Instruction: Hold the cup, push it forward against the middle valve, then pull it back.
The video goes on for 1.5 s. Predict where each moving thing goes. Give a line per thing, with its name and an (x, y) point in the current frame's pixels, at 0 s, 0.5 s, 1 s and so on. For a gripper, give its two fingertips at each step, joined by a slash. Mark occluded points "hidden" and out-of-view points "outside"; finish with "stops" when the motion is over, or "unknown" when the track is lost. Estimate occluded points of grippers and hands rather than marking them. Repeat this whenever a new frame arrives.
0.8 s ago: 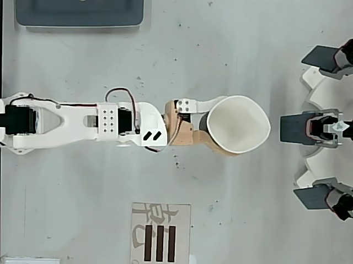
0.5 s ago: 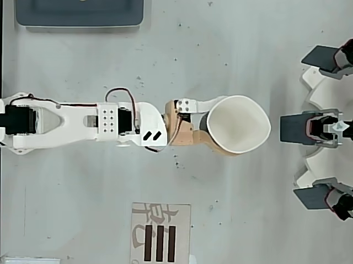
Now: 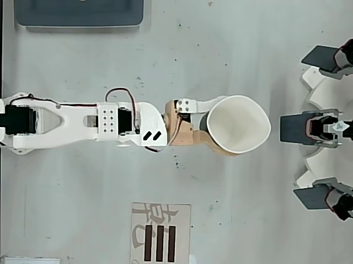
paper cup with white interior: (236, 124) (244, 124) (276, 124) (268, 124)
dark gray valve lever: (298, 129) (298, 129) (311, 130) (305, 129)
white and tan gripper: (237, 100)/(238, 154) (246, 100)/(247, 154) (278, 100)/(279, 153) (270, 100)/(271, 153)

